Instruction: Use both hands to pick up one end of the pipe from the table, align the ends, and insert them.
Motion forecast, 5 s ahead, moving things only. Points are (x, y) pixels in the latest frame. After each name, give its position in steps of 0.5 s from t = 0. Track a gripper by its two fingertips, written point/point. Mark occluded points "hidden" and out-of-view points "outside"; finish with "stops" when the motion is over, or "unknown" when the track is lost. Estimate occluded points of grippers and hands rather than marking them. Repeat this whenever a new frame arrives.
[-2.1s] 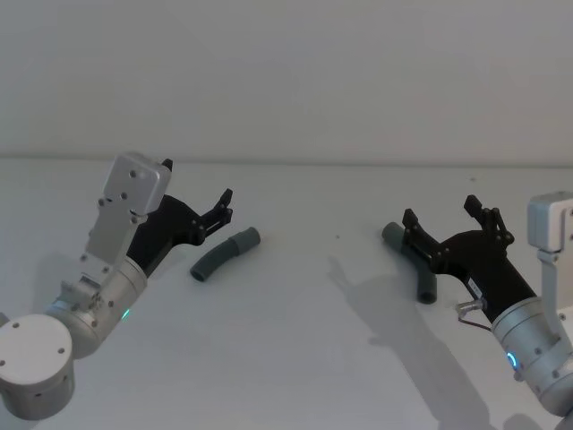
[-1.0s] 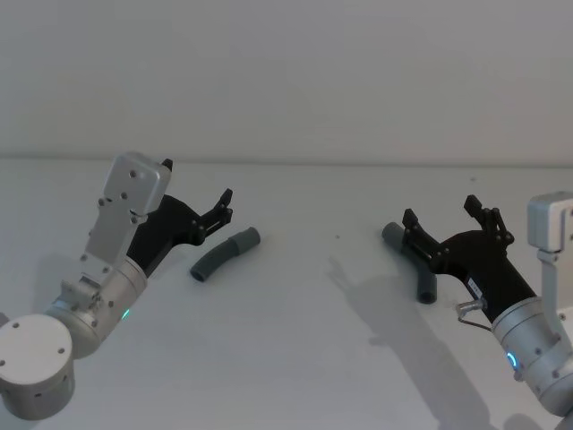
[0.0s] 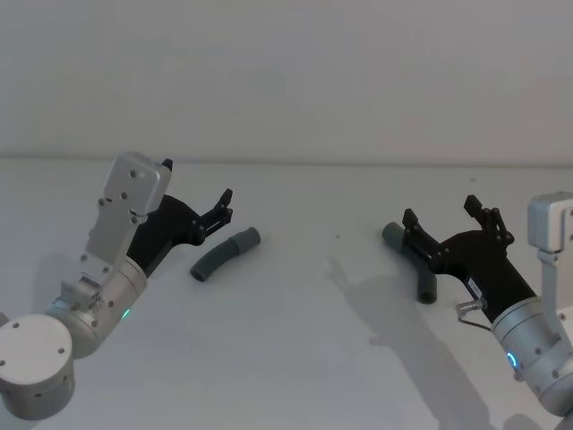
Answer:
robot's left gripper: (172, 163)/(228, 194) (172, 163)/(228, 194) (177, 168)/(231, 200) (193, 189)/(239, 226) (204, 205)/(244, 244) (213, 210)/(251, 247) (220, 219)/(257, 254) (221, 226)/(257, 260) (223, 234)/(259, 267) (227, 238)/(257, 265) (234, 245)/(248, 258)

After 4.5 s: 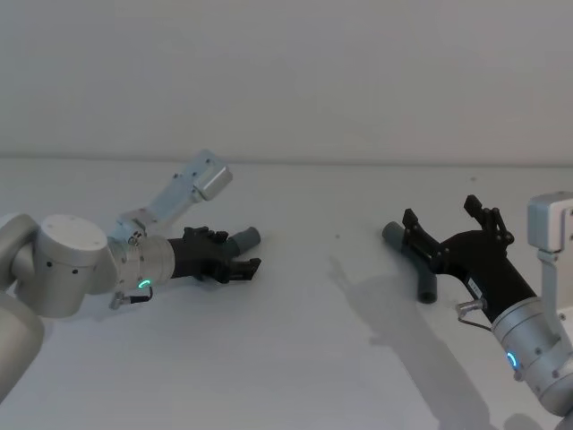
robot's left gripper: (227, 238)/(257, 265) (234, 245)/(248, 258) stops
robot's right gripper: (409, 211)/(469, 196) (409, 211)/(469, 196) (409, 211)/(469, 196) (398, 211)/(456, 194) (391, 214)/(446, 196) (393, 221)/(445, 202) (397, 230)/(447, 208) (400, 243)/(448, 221) (400, 253)/(447, 232) (396, 257)/(444, 238) (396, 259)/(444, 242)

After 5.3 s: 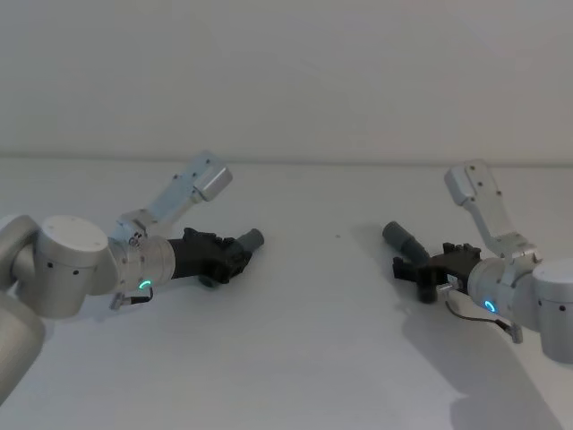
gray hose with white connector: (235, 255) (235, 255) (235, 255) (237, 255) (242, 254) (247, 252) (256, 256) (270, 266) (284, 275) (295, 282) (301, 284)
gray corrugated hose: (413, 261) (416, 259) (419, 258) (421, 257) (425, 254) (429, 251) (432, 257) (432, 278) (432, 299) (429, 314) (424, 319)
robot's left gripper: (235, 246)/(247, 257) (235, 246)/(247, 257) (235, 246)/(247, 257) (236, 246)/(248, 258) (239, 238)/(250, 252) (239, 240)/(249, 256) (249, 250)/(256, 268) (262, 261)/(266, 280) (281, 270)/(283, 289) (293, 276)/(294, 295) (298, 277)/(299, 296)
robot's right gripper: (397, 260)/(444, 244) (407, 257)/(434, 248) (417, 255)/(426, 252) (418, 251)/(426, 249) (421, 231)/(428, 228) (428, 236)/(434, 231) (430, 265)/(434, 258) (432, 296)/(434, 288) (431, 308)/(433, 300) (427, 316)/(429, 307) (421, 320)/(422, 311)

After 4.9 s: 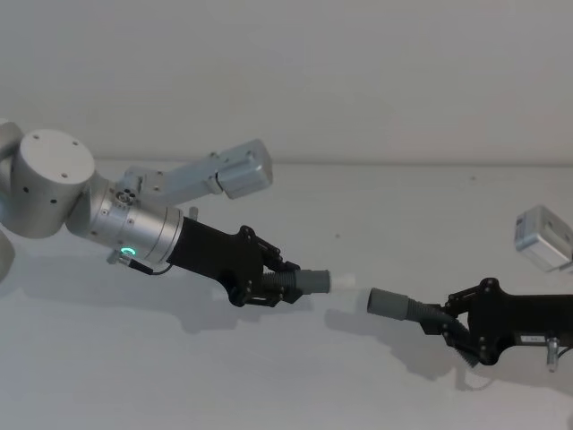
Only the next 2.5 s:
gray corrugated hose: (425, 319) (418, 317) (415, 314) (416, 309) (414, 307) (409, 308)
robot's right gripper: (422, 320)/(423, 312) (415, 319)/(417, 310) (412, 316)/(414, 307) (412, 310)/(414, 301) (411, 308)/(413, 299) (404, 312)/(405, 303)

